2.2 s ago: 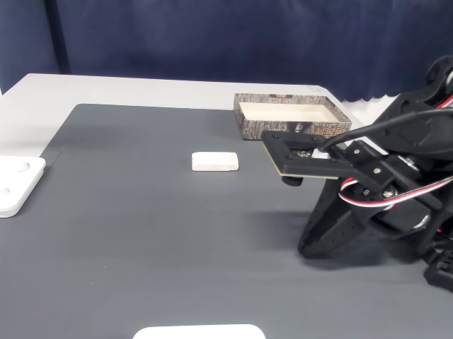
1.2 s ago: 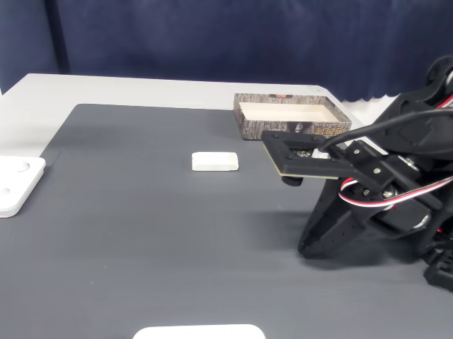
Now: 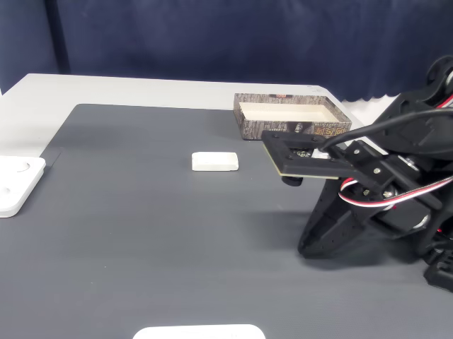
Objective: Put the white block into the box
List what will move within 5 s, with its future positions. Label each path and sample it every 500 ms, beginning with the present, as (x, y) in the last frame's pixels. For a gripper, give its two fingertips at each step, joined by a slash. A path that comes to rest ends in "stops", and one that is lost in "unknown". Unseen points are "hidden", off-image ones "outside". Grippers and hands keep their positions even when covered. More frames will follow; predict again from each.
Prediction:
gripper: (335, 270)/(335, 270) (339, 265)/(339, 265) (315, 200)/(314, 200) (262, 167)/(261, 167) (236, 164)/(235, 164) (231, 162)/(231, 162) (230, 157)/(228, 153) (226, 156)/(218, 136) (219, 160)/(214, 138) (214, 165)/(210, 144) (213, 167)/(209, 145)

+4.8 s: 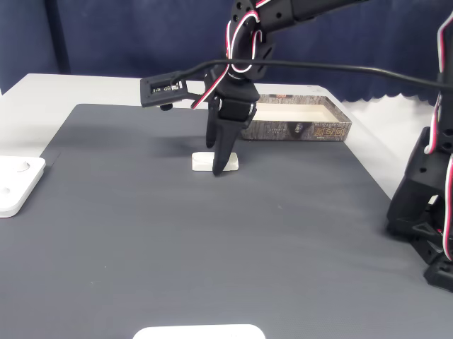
white block: (214, 162) (214, 162) (214, 162) (214, 161) (214, 158) (237, 131) (259, 104) (271, 96) (277, 100) (282, 104) (280, 111)
gripper: (213, 167)/(209, 145) (213, 167)/(208, 145) (213, 168)/(206, 149) (213, 170)/(206, 153) (216, 172)/(211, 163) (216, 171)/(211, 162) (239, 117)/(235, 109) (284, 83)/(287, 78) (284, 104)/(291, 102) (276, 105)/(285, 103) (264, 121)/(272, 119)

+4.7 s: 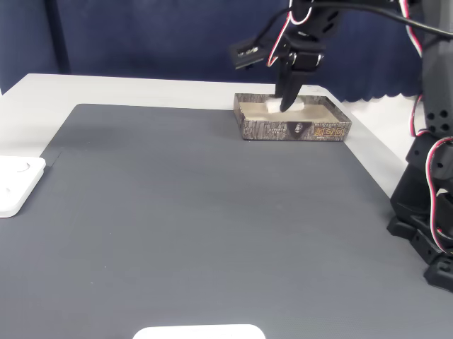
white block: (285, 105) (277, 114) (274, 118) stops
gripper: (272, 108)/(281, 106) (263, 122)/(271, 120) (263, 122)/(278, 117) (265, 78)/(285, 71) (267, 74)/(271, 66) (270, 121)/(269, 120) (302, 215)/(301, 215) (312, 232)/(312, 232) (299, 243)/(298, 243) (300, 250)/(300, 250) (329, 262)/(327, 261)

